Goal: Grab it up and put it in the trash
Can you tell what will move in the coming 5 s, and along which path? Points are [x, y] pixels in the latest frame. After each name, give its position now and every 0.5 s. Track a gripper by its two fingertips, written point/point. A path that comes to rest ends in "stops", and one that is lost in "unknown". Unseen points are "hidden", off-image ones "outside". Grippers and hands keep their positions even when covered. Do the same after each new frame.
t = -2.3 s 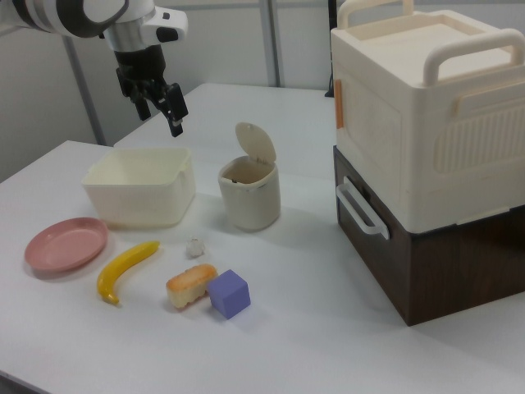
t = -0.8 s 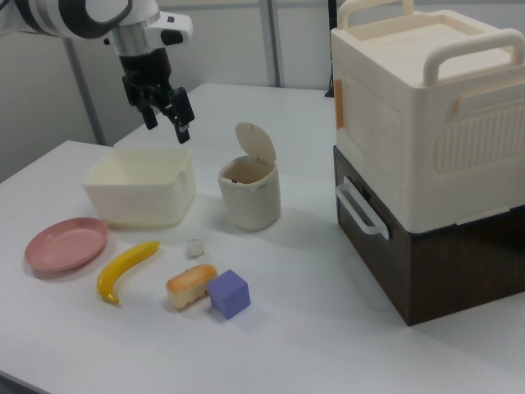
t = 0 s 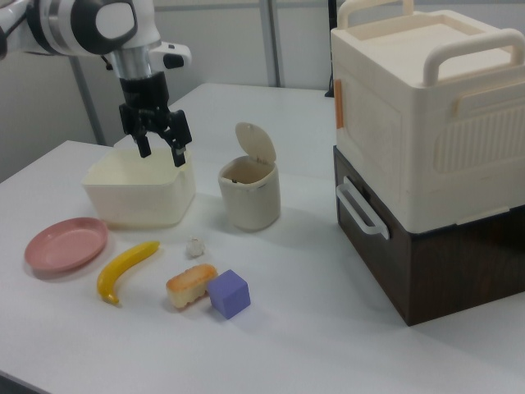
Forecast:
crumpled white paper ball: [194, 247] [194, 247] [194, 247] [194, 247] [196, 246] [198, 245] [208, 235] [218, 220] [208, 217] [199, 214] [199, 214]
gripper: [180, 164]/[149, 156] [191, 202]/[159, 198] [207, 230]/[177, 229] [208, 238]/[178, 239] [213, 246]/[184, 248] [207, 250]/[186, 252] [199, 247]/[192, 248] [200, 233]/[199, 233] [202, 222]/[199, 222] [213, 210]/[188, 212] [217, 205]/[188, 209]

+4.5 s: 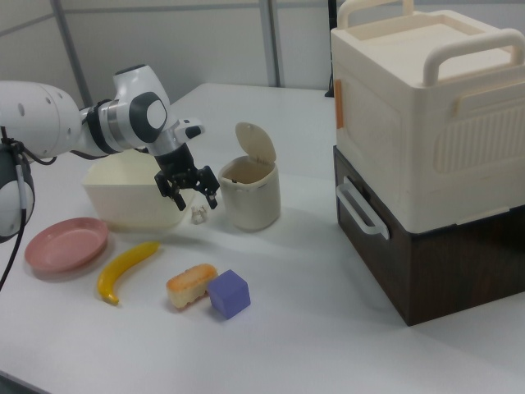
crumpled white paper ball: [199, 214] [199, 214] [199, 214] [198, 214] [196, 216] [194, 217] [194, 217] [194, 216] [194, 216] [198, 207] [208, 186]
gripper: [214, 209]/[187, 210] [217, 205]/[189, 209] [211, 205]/[183, 210] [208, 206]/[179, 212] [205, 207]/[190, 210] [206, 208]/[202, 209] [217, 202]/[193, 209] [213, 212]/[189, 218] [205, 218]/[193, 221] [203, 211]/[195, 213] [208, 165]/[200, 165]

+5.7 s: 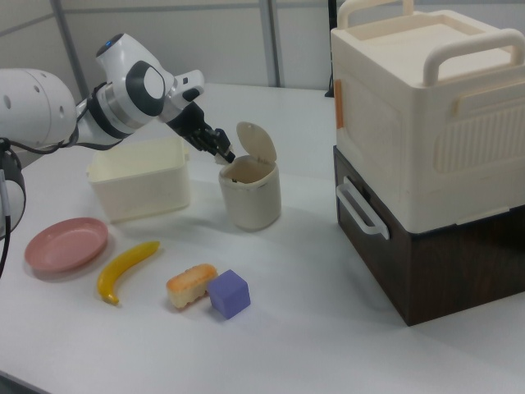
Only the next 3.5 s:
gripper: [232, 159]/[225, 158] [242, 164]/[234, 162] [252, 163]/[234, 159] [252, 153]/[230, 148] [187, 133]/[163, 122] [162, 129]/[130, 114] [180, 134]/[151, 117] [185, 137]/[158, 119]

